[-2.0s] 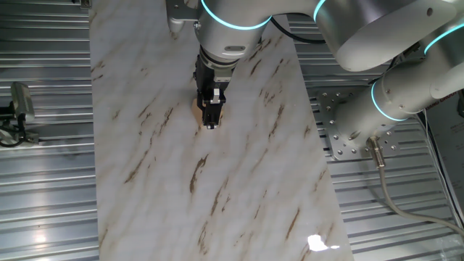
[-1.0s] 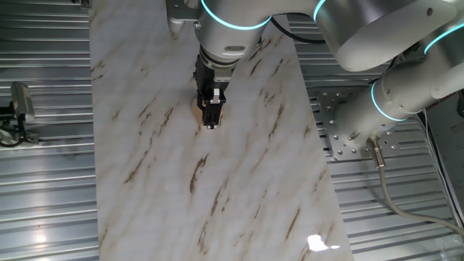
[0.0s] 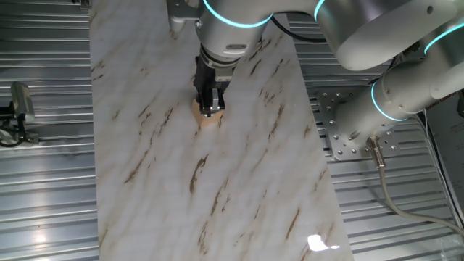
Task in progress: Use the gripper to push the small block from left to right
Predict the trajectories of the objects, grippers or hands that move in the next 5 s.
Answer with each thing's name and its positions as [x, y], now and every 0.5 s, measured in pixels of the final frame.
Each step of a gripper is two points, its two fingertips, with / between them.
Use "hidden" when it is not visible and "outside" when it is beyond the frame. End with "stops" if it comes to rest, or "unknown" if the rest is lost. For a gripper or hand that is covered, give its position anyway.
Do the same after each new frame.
gripper: [204, 114]/[201, 96] [203, 105]/[203, 105] [203, 105]/[203, 105] [204, 98]/[204, 98] [201, 93]/[201, 93] [197, 85]/[197, 85] [195, 82]/[195, 82] stops

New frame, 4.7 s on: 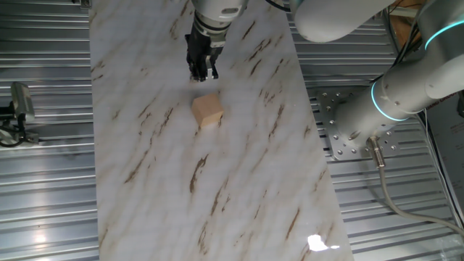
gripper: [194, 80]/[194, 80] [195, 80]/[195, 80] [195, 80]/[195, 80] [195, 80]/[195, 80] [195, 80]/[195, 80] [194, 80]/[194, 80] [195, 80]/[195, 80] [195, 80]/[195, 80] [191, 82]/[191, 82] [190, 86]/[190, 86] [192, 89]/[192, 89]

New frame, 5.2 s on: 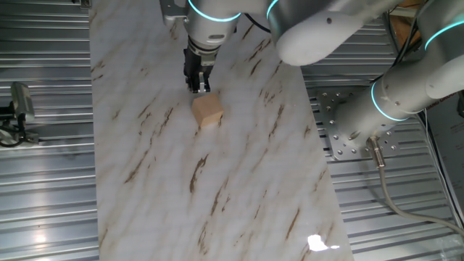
small wooden block: [207, 111] [208, 112] [208, 114] [209, 115] [210, 122] [213, 124] stops
gripper: [191, 90]/[191, 90] [195, 93]/[195, 93] [198, 95]/[198, 95] [198, 102]/[198, 102] [200, 110]/[200, 110] [205, 113]/[205, 113] [205, 112]/[205, 112] [192, 100]/[192, 100] [186, 91]/[186, 91] [186, 88]/[186, 88] [185, 87]/[185, 87]

